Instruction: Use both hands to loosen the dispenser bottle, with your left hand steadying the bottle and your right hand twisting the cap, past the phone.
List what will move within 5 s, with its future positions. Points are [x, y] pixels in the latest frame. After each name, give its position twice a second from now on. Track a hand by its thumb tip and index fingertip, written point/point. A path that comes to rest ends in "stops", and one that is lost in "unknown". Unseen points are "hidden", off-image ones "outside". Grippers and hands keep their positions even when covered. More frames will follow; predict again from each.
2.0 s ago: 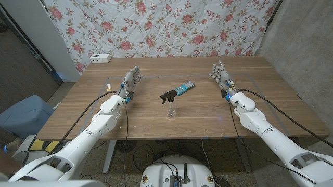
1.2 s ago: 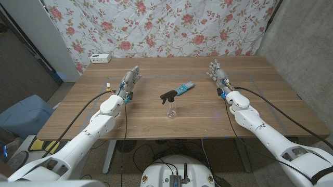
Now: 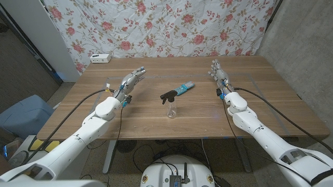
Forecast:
left robot hand: [145, 71]/[143, 67] [147, 75]/[144, 70] [150, 80]/[148, 73] [153, 86]/[151, 76] [155, 90]/[154, 79] [157, 96]/[156, 83] [158, 102]/[158, 87] [161, 106]/[161, 91] [164, 109]/[164, 93] [167, 111]/[167, 94] [170, 112]/[170, 95]
right robot hand: [216, 59]/[213, 61] [216, 59]/[213, 61] [217, 61]/[215, 63] [218, 62]/[215, 65] [218, 64]/[216, 66] [218, 65]/[216, 67] [218, 67]/[216, 68] [218, 68]/[216, 69] [219, 69]/[216, 71] [220, 70]/[217, 72] [221, 71]/[219, 73]

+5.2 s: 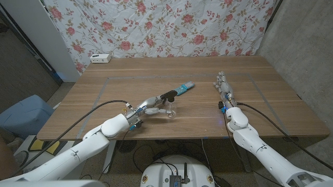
clear spray bottle with black trigger cap: [171, 104] [171, 104] [171, 104] [170, 103] [170, 100] [169, 97] [168, 94] [168, 89] [169, 84] [172, 81] [174, 79]
left robot hand: [171, 112]/[171, 96] [173, 112]/[173, 97] [175, 113]/[175, 98] [176, 112]/[177, 99] [177, 110]/[176, 97] [177, 107]/[175, 95] [177, 104]/[175, 92] [177, 99]/[175, 87] [178, 94]/[176, 83] [179, 90]/[178, 80] [180, 87]/[180, 77]
right robot hand: [222, 72]/[220, 73] [224, 72]/[221, 73] [226, 72]/[223, 74] [227, 73]/[224, 74] [227, 72]/[224, 73] [226, 72]/[223, 73] [225, 70]/[222, 71] [222, 68]/[219, 69] [218, 64]/[216, 66] [216, 60]/[213, 63] [214, 57]/[210, 61]

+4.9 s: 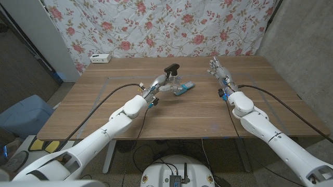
clear spray bottle with black trigger cap: [174, 79] [176, 77] [177, 76] [178, 75] [179, 75] [180, 76] [181, 76] stops
left robot hand: [180, 88]/[180, 77] [180, 86]/[181, 76] [180, 84]/[183, 75] [182, 83]/[184, 74] [182, 83]/[185, 74] stops
right robot hand: [214, 58]/[211, 61] [211, 54]/[209, 58] [207, 54]/[208, 57] [204, 56]/[207, 56] [202, 57]/[206, 57] [200, 58]/[206, 58] [197, 59]/[204, 60] [193, 62]/[201, 62] [189, 63]/[198, 64] [185, 64]/[194, 64] [181, 64]/[192, 63]

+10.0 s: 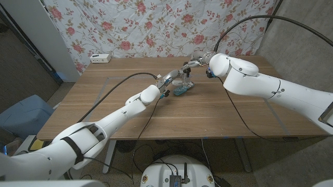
right robot hand: [181, 70]/[186, 63] [184, 70]/[185, 63] [187, 71]/[185, 64] [189, 70]/[185, 64] [190, 69]/[184, 64] [190, 68]/[184, 64] [190, 68]/[184, 65] [191, 67]/[184, 66] stops

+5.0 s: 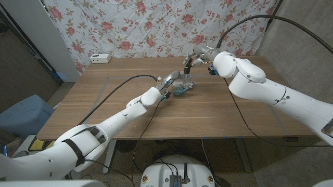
right robot hand: [192, 65]/[183, 63] [190, 64]/[185, 59] [188, 62]/[187, 56] [186, 60]/[188, 55] [183, 59]/[190, 55] [182, 59]/[189, 56] [181, 61]/[188, 58] [181, 61]/[187, 58] [180, 62]/[186, 59] [180, 65]/[184, 61] [180, 66]/[183, 63]

